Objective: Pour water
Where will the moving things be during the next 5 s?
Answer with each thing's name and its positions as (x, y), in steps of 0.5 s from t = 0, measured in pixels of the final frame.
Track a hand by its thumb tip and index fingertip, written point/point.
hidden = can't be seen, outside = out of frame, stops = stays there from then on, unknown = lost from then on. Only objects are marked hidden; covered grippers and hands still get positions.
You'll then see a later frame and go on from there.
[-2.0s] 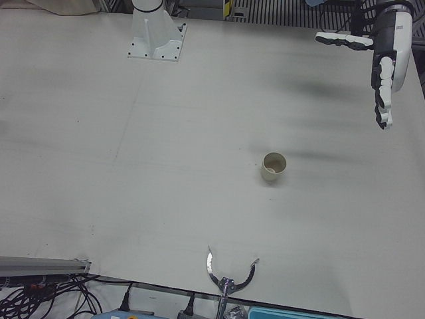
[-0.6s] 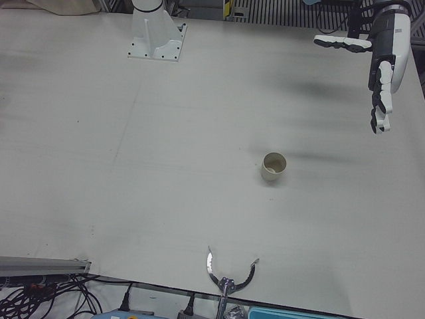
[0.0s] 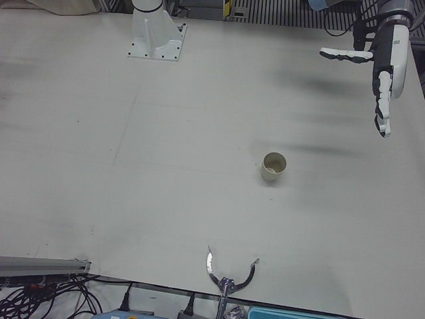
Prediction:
five-fingered robot hand: (320, 52)/(384, 120) (324, 81)/(380, 144) (312, 102)/(358, 158) (299, 122)/(336, 172) (291, 127)/(324, 178) (286, 131)/(316, 183) (285, 132)/(314, 184) (283, 135)/(312, 186) (278, 140)/(308, 189) (273, 145)/(303, 192) (265, 146)/(292, 194)

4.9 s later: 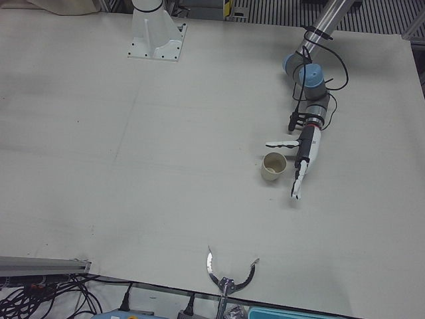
beige cup: (274, 166) (274, 166) (273, 166) (273, 166) (274, 166) (276, 167) (277, 167) (276, 165) (276, 164) (274, 162) (268, 158)
five-fingered robot hand: (266, 145)/(294, 194) (261, 148)/(286, 194) (258, 151)/(280, 194) (257, 153)/(277, 194) (257, 156)/(273, 193) (262, 161)/(270, 187) (264, 161)/(270, 178) (262, 160)/(270, 176) (261, 158)/(269, 175) (259, 156)/(267, 173) (253, 152)/(261, 170)

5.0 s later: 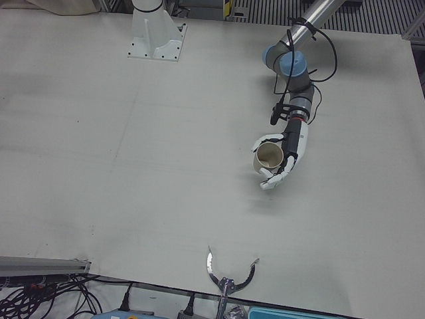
beige cup: (268, 158) (268, 155) (268, 153) (267, 151) (264, 148) (264, 147) (264, 147) (264, 146) (264, 146) stops
five-fingered robot hand: (252, 152)/(261, 169) (252, 149)/(261, 167) (252, 147)/(260, 165) (250, 145)/(258, 164) (248, 143)/(256, 162) (247, 142)/(255, 162) (247, 141)/(255, 161) (246, 141)/(255, 161) (248, 141)/(256, 163) stops

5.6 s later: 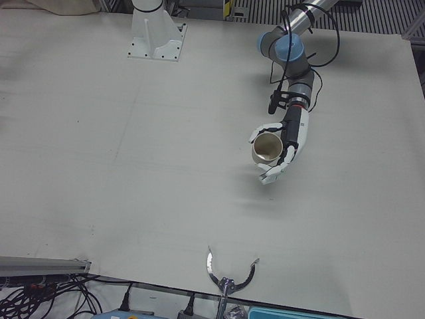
beige cup: (267, 149) (268, 149) (268, 148) (270, 148) (273, 146) (277, 145) (279, 144) (281, 144) (282, 144) (284, 144) (286, 143)
five-fingered robot hand: (250, 143)/(259, 165) (251, 143)/(259, 165) (251, 142)/(260, 165) (252, 142)/(261, 165) (256, 140)/(265, 163) (260, 139)/(269, 162) (262, 138)/(272, 161) (263, 138)/(274, 161) (264, 138)/(275, 161) (266, 138)/(277, 161) (269, 137)/(279, 161)

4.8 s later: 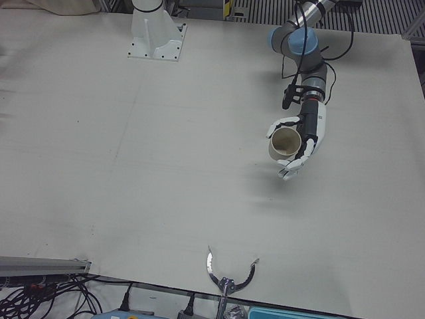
beige cup: (285, 144) (287, 143) (288, 143) (289, 143) (290, 142) (292, 139) (295, 133) (298, 132) (298, 132) (289, 134) (250, 133)
five-fingered robot hand: (268, 138)/(278, 161) (270, 137)/(281, 160) (271, 137)/(282, 160) (272, 136)/(283, 159) (273, 135)/(284, 158) (274, 132)/(286, 156) (276, 126)/(289, 150) (278, 124)/(291, 148) (279, 124)/(290, 149) (271, 125)/(280, 150) (235, 125)/(236, 150)

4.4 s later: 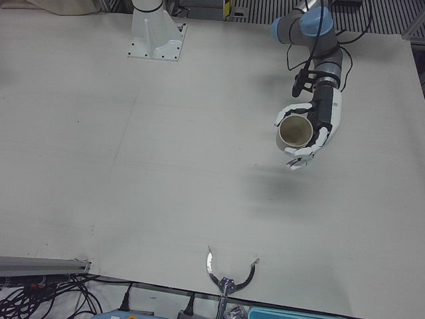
beige cup: (294, 134) (255, 133) (212, 129) (167, 121) (121, 114) (88, 107) (64, 101) (66, 106) (69, 110) (71, 113) (71, 113)
five-fingered robot hand: (276, 126)/(286, 150) (240, 125)/(242, 150) (200, 120)/(195, 145) (157, 112)/(146, 137) (113, 105)/(96, 128) (82, 98)/(60, 119) (59, 91)/(33, 111) (61, 96)/(35, 116) (65, 100)/(40, 120) (67, 103)/(43, 122) (67, 103)/(43, 122)

